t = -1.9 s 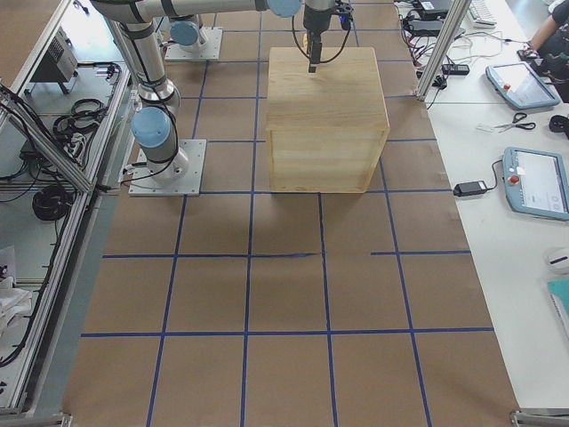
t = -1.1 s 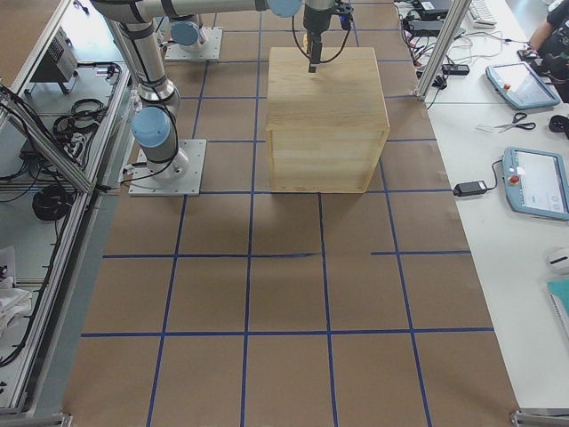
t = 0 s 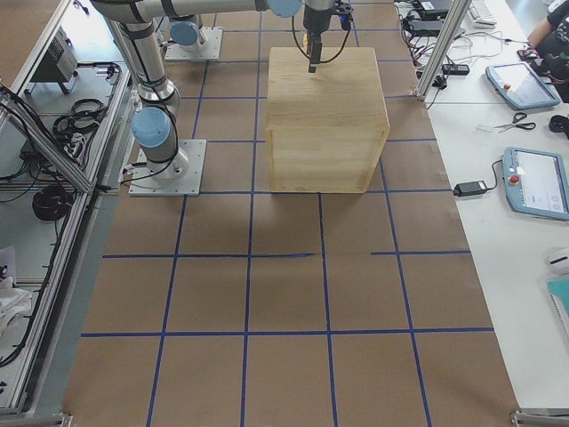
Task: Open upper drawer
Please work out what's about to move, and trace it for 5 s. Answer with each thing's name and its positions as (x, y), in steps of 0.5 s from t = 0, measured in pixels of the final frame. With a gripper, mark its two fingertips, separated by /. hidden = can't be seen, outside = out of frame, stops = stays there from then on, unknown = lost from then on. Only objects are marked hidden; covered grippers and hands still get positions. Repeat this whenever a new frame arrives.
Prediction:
robot's left gripper: outside outside outside (309, 14)/(313, 23) (315, 32)/(317, 39) (318, 42)/(320, 50) (318, 49)/(320, 56) (316, 53)/(319, 60) stops

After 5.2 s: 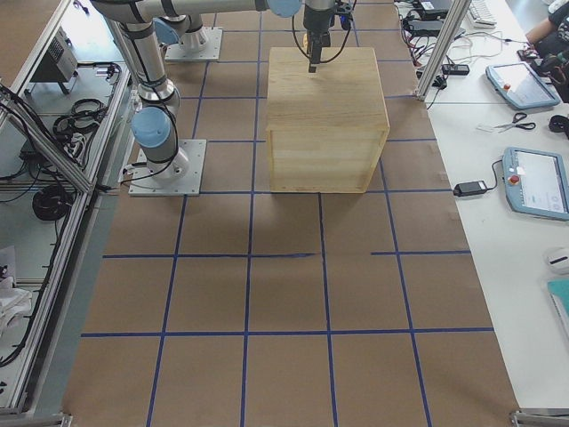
robot's left gripper: (320, 50)/(322, 60) (319, 43)/(321, 53) (320, 37)/(321, 47) (320, 31)/(322, 42) (319, 33)/(320, 43) (319, 36)/(320, 45) stops

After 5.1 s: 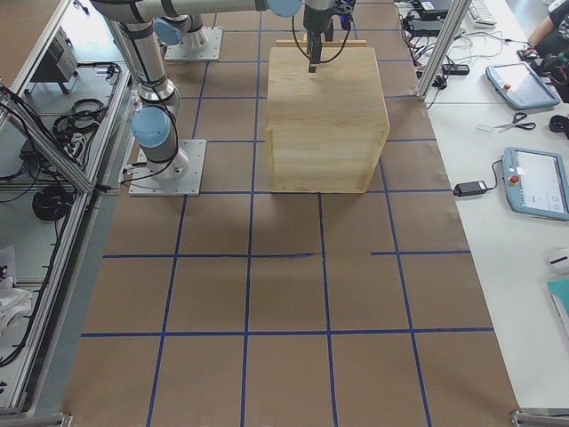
wooden upper drawer: (323, 77) (323, 75) (322, 71) (322, 66) (322, 63) (322, 60) stops
robot's left gripper: (322, 36)/(323, 47) (323, 34)/(324, 45) (323, 32)/(324, 44) (326, 25)/(327, 36) (328, 22)/(328, 33) (329, 20)/(329, 31) (330, 16)/(329, 28) (323, 3)/(322, 14) outside outside outside

